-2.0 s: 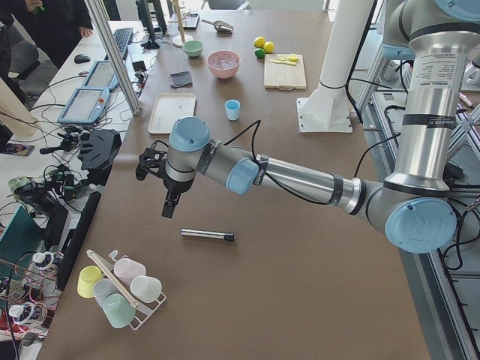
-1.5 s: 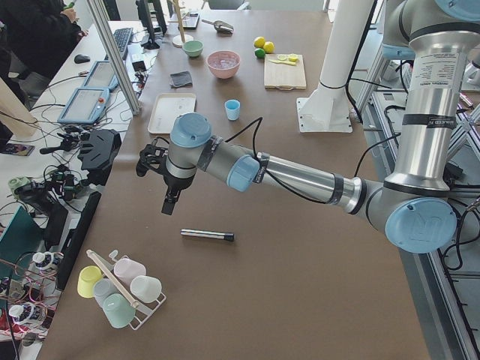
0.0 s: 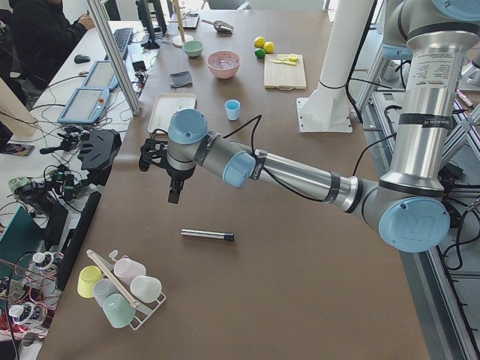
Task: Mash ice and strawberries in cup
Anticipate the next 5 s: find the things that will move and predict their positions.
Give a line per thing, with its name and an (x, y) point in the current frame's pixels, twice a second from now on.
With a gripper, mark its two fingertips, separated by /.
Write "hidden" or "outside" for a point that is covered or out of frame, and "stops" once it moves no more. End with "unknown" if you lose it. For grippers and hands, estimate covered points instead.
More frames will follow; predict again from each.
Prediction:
robot's left gripper: (174, 199)/(180, 174) (171, 216)/(178, 191) (169, 221)/(177, 197) (170, 222)/(178, 198) (169, 222)/(177, 198) (163, 221)/(171, 198) (158, 218)/(167, 194) stops
robot's right gripper: outside outside outside (210, 34)/(211, 28) (214, 57)/(214, 50) (217, 63)/(216, 56) (219, 66)/(218, 59) (220, 67)/(219, 60) stops

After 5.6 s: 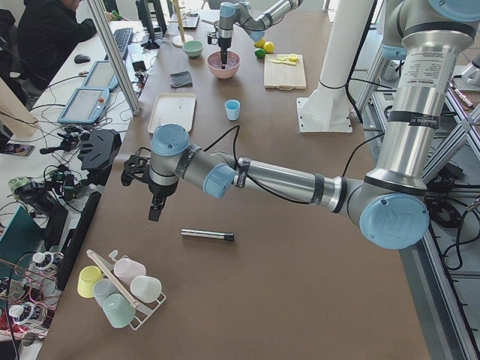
clear ice cube: (223, 65) (223, 65) (223, 65) (223, 65) (222, 62) (220, 57) (217, 52) (218, 60) (222, 79) (225, 91) (227, 94)
robot's right gripper: (222, 69)/(221, 62) (224, 70)/(222, 63) (225, 70)/(222, 64) (226, 70)/(222, 64) (225, 69)/(222, 64) (223, 66)/(220, 60) (220, 58)/(217, 53) (219, 62)/(218, 56) (223, 85)/(223, 78) (225, 102)/(225, 94) (227, 104)/(227, 96)

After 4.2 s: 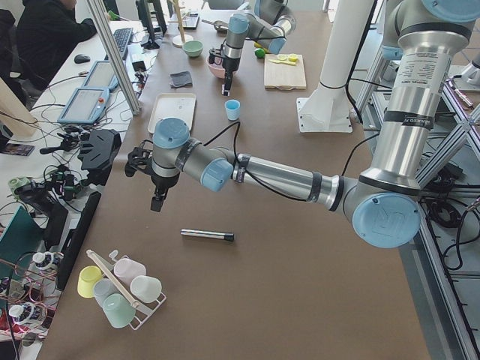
clear ice cube: (223, 89) (226, 93) (228, 96) (230, 98) (230, 99) (231, 99) (231, 100) (231, 100) (231, 100) (230, 100) hidden
robot's right gripper: (224, 95)/(225, 87) (226, 103)/(226, 95) (229, 105)/(228, 97) stops

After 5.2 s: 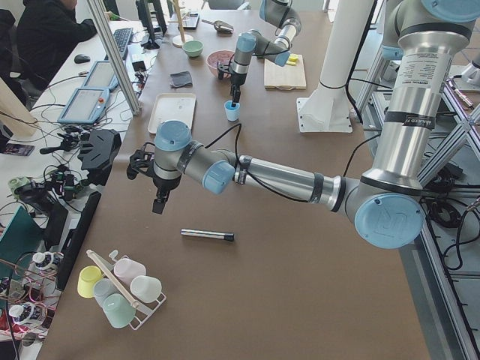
red strawberry: hidden (235, 175) (235, 175) (235, 175) (235, 175) (235, 175) (235, 175) (234, 162) (230, 132) (226, 102) (228, 103)
robot's left gripper: (160, 211)/(168, 188) (164, 199)/(171, 178) (190, 169)/(196, 150) (216, 170)/(220, 153) (228, 176)/(232, 160) (230, 179)/(234, 166) (232, 176)/(233, 170) (232, 166)/(233, 161) (226, 116)/(227, 111) (223, 102)/(225, 97) (226, 103)/(227, 98)
robot's right gripper: (232, 107)/(230, 97) (225, 89)/(225, 80) (214, 48)/(212, 41) (214, 23)/(209, 16) (218, 10)/(212, 4) (223, 8)/(217, 3) (224, 7)/(218, 2) (224, 7)/(218, 2) (226, 8)/(221, 3) (230, 8)/(225, 3) (231, 8)/(225, 3)

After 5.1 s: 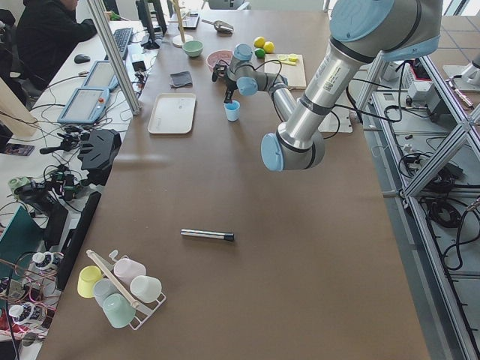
steel muddler with black tip: (208, 235) (208, 235) (208, 235) (208, 235) (208, 235) (208, 235) (208, 235) (208, 235) (200, 208) (187, 164) (175, 120)
robot's left gripper: (226, 103)/(227, 98) (226, 105)/(228, 96) (185, 148)/(187, 135) (160, 210)/(165, 194) (170, 239)/(176, 220) (174, 240)/(180, 220) (184, 240)/(190, 221) (189, 240)/(194, 224) (193, 233)/(195, 226) (184, 208)/(186, 202) (161, 125)/(163, 119)

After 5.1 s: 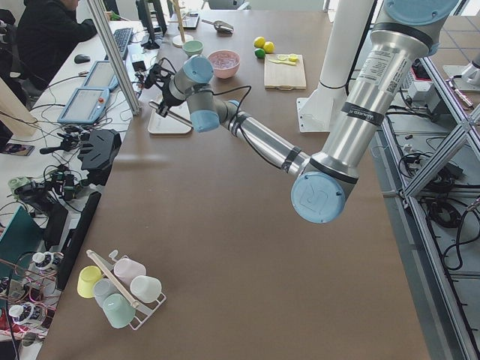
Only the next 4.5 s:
steel muddler with black tip: (173, 115) (193, 95) (213, 74) (219, 77) (222, 85) (222, 88) (221, 88) (220, 88) (217, 85) (215, 83)
robot's left gripper: (159, 116)/(162, 110) (182, 71)/(185, 66) (204, 64)/(207, 59) (204, 72)/(206, 68) (206, 80)/(209, 75) (216, 84)/(219, 80) (211, 78)/(214, 74) (208, 79)/(211, 75) (211, 83)/(214, 80) (203, 73)/(207, 69)

